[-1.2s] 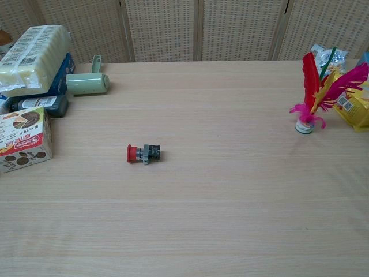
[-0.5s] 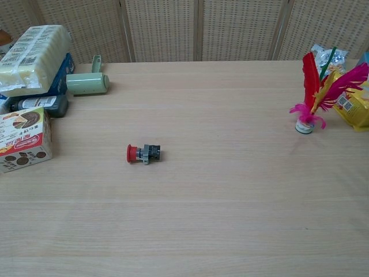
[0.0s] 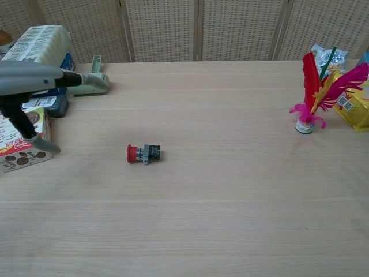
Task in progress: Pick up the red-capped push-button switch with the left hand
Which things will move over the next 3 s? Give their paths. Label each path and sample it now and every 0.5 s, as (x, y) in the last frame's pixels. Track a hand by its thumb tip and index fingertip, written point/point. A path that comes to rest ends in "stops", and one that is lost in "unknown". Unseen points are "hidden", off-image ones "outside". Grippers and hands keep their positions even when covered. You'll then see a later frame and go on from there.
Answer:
red-capped push-button switch: (144, 154) (144, 154) (144, 154) (144, 154) (143, 154) (140, 154) (137, 131)
robot hand: (59, 150)/(107, 88) (106, 164)/(147, 113) (127, 169)/(157, 127) (134, 169)/(154, 139) (139, 169)/(150, 146) (139, 167)/(145, 147) (137, 144)/(142, 123)

